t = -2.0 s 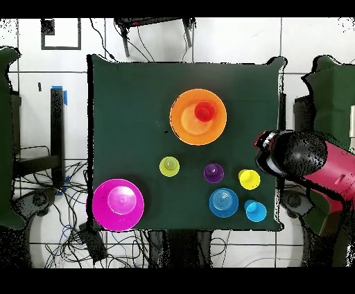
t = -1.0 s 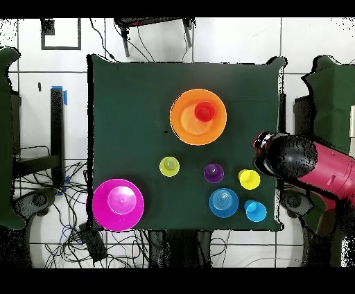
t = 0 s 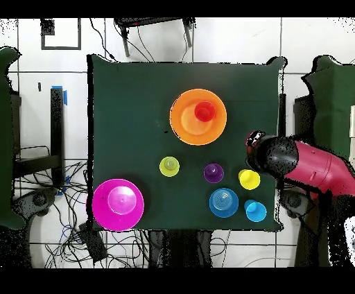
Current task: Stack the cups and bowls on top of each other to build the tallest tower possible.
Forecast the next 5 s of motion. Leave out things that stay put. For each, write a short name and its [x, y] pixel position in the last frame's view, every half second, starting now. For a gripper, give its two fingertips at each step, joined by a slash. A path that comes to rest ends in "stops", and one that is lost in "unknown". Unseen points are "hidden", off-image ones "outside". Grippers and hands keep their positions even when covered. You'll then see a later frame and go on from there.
gripper: [261, 138]/[272, 144] [257, 139]/[268, 144] [247, 145]/[258, 150] [240, 151]/[251, 156] [253, 167]/[264, 174] [261, 183]/[272, 190] [256, 183]/[268, 189] [249, 179]/[261, 184] [242, 180]/[254, 183] [235, 181]/[246, 184] [229, 183]/[240, 185]

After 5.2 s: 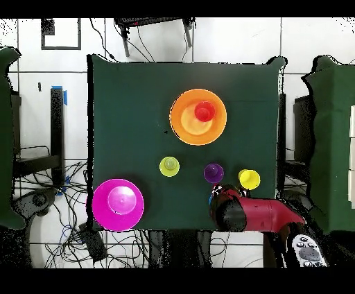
gripper: [225, 184]/[236, 185] [219, 181]/[229, 183] [224, 182]/[235, 185] [228, 184]/[240, 188] [204, 187]/[216, 188] [199, 197]/[210, 198] [210, 196]/[221, 199] [210, 190]/[221, 192] [204, 187]/[215, 188] [204, 187]/[214, 188] [208, 186]/[218, 188]

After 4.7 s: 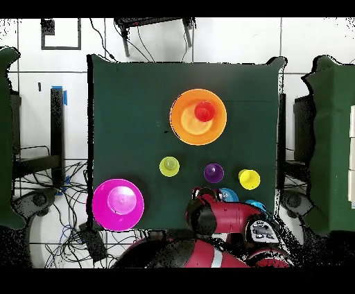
gripper: [205, 187]/[215, 188] [209, 186]/[219, 188] [207, 186]/[217, 187] [203, 186]/[213, 188] [201, 189]/[211, 190] [201, 190]/[211, 191] [205, 188]/[214, 189] [211, 182]/[221, 184] [213, 179]/[223, 181] [212, 180]/[222, 183] [209, 184]/[219, 186]

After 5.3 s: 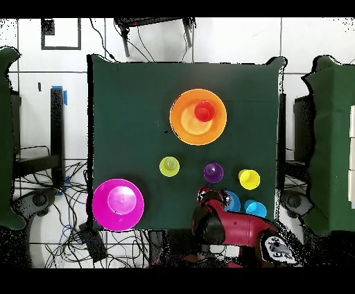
gripper: [210, 184]/[221, 187] [217, 195]/[227, 198] [221, 202]/[232, 206] [211, 203]/[222, 206] [208, 210]/[219, 213] [216, 215]/[227, 219] [206, 217]/[217, 220] [205, 221]/[216, 223] [203, 223]/[214, 225] [204, 219]/[214, 221] [206, 220]/[216, 222]

